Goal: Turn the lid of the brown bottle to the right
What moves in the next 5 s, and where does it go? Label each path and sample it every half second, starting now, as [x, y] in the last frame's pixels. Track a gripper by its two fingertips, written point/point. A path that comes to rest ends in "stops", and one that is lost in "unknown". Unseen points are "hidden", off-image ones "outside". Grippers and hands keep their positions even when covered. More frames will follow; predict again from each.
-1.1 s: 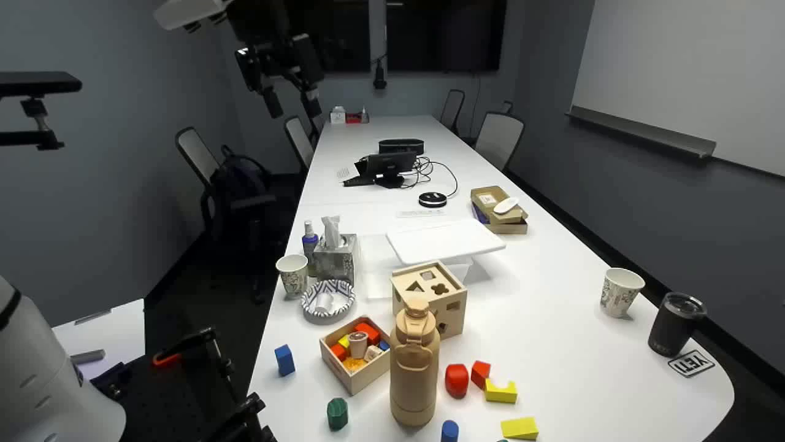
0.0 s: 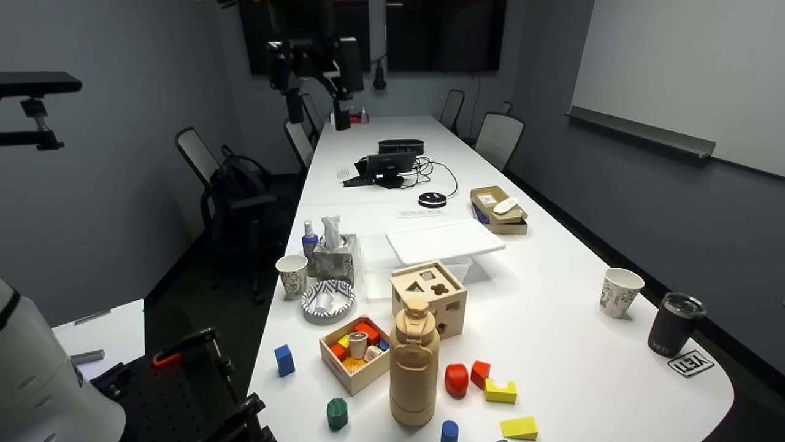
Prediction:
gripper: [343, 129]/[300, 122] [423, 191]/[375, 176] [448, 265]/[403, 244] [447, 302]/[403, 280] [443, 312]/[398, 291] [435, 315]/[395, 298] [427, 314]/[405, 306] [427, 314]/[406, 306] [427, 315]/[408, 305] [425, 314]/[408, 303] [423, 311]/[410, 299]

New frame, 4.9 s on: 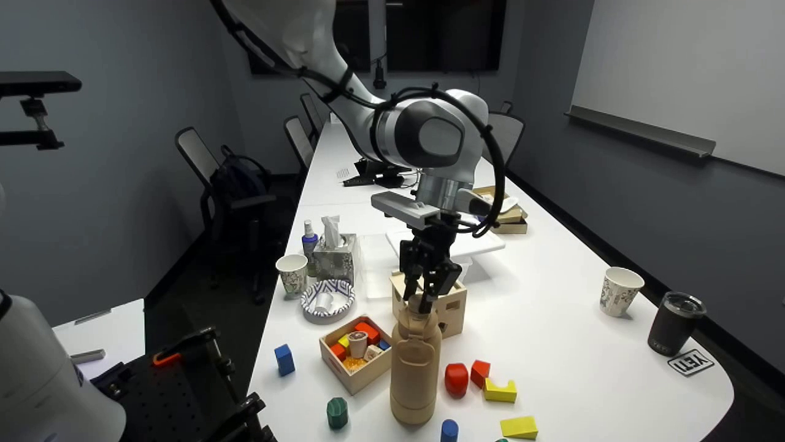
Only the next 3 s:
gripper: [423, 312]/[409, 300] [422, 311]/[411, 299] [419, 309]/[412, 297] [419, 306]/[415, 294] [411, 306]/[408, 294] [409, 310]/[405, 287] [409, 282]/[402, 261]

